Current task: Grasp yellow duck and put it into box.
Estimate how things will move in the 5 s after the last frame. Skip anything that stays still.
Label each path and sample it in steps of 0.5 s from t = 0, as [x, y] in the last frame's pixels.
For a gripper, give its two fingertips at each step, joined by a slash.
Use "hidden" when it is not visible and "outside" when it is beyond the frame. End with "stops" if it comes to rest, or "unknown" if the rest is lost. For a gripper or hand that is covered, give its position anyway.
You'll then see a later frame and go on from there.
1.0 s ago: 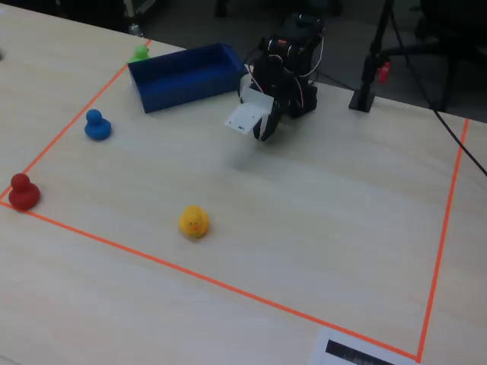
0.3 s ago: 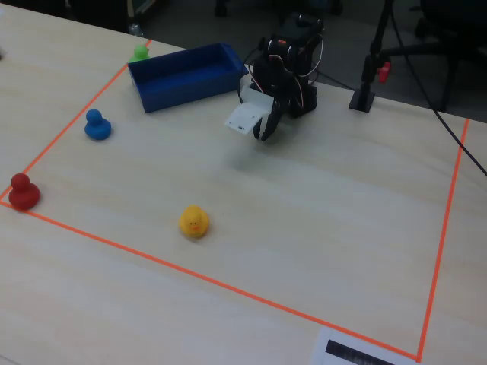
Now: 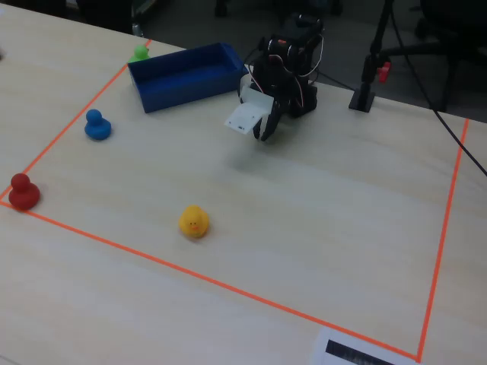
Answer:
yellow rubber duck: [194, 222] [194, 222] [194, 222] [194, 222] [194, 222] [194, 222] [194, 222] [194, 222] [192, 222] [185, 212] [177, 141]
gripper: [259, 140]/[260, 140] [259, 140]/[260, 140] [259, 140]/[260, 140] [260, 140]/[260, 140] [244, 145]/[248, 147] [224, 169]/[235, 173] [190, 194]/[209, 204] [179, 212]/[202, 224] [177, 224]/[200, 237] [174, 222]/[180, 226] [161, 159]/[165, 162]

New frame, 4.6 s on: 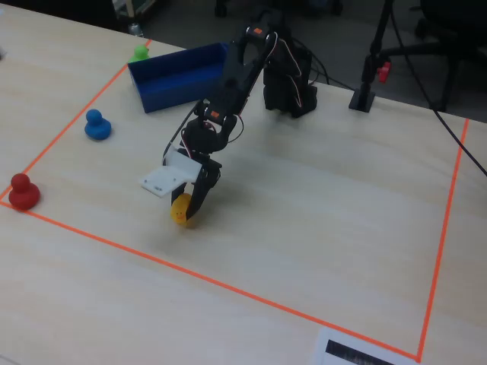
yellow rubber duck: [183, 210] [176, 124] [171, 54] [173, 49] [159, 60] [152, 79] stops
gripper: [174, 217]/[179, 221] [147, 136]/[150, 139] [186, 56]/[183, 59] [173, 55]/[169, 57] [163, 63]/[159, 66] [162, 64]/[149, 72] [162, 74]/[162, 74] [252, 137]/[252, 137] [263, 142]/[263, 142] stops

